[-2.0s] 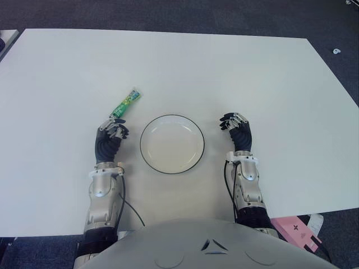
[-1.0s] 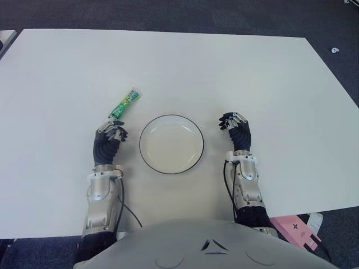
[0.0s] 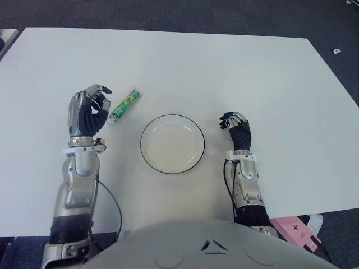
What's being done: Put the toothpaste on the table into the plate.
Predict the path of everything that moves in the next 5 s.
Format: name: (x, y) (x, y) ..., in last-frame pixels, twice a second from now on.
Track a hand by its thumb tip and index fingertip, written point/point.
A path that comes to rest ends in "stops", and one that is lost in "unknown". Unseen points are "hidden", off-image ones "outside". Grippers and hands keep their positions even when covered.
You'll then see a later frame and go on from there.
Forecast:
green toothpaste tube: (123, 106) (123, 106) (123, 106) (123, 106) (124, 107) (125, 108) (125, 109) (125, 110) (128, 112) (129, 116) (128, 117)
left robot hand: (108, 100)/(112, 92) (114, 93)/(112, 82) (120, 86)/(113, 71) (128, 100)/(122, 84) (133, 108)/(128, 93) (134, 109)/(130, 96) (135, 111)/(130, 97) (138, 114)/(131, 99) (143, 116)/(133, 103) stops

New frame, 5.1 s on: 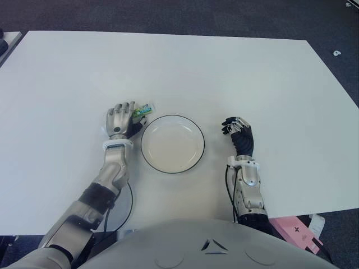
green toothpaste tube: (128, 118) (118, 113) (115, 112) (115, 112) (108, 113) (92, 114) (92, 102) (103, 82) (131, 86) (160, 98) (171, 114)
left robot hand: (145, 117)/(134, 102) (130, 110)/(130, 104) (130, 110)/(131, 104) (129, 110)/(130, 103) (123, 110)/(123, 103) (110, 110)/(109, 103) (111, 99)/(112, 90) (122, 81)/(125, 70) (150, 90)/(155, 78) (174, 106)/(182, 98) (182, 122)/(189, 114)

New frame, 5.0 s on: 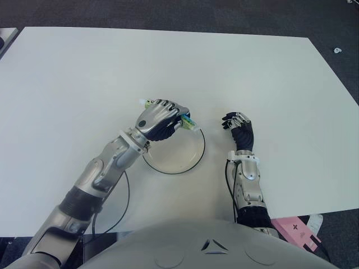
green toothpaste tube: (171, 114) (177, 128) (177, 146) stops
left robot hand: (182, 122)/(189, 114) (187, 135)/(198, 119) (194, 149)/(203, 111) (192, 148)/(201, 109) (188, 138)/(190, 96) (166, 131)/(170, 102) (144, 124)/(150, 108) (122, 117)/(130, 114) (124, 122)/(132, 119) (127, 127)/(135, 125) (127, 127)/(135, 125)

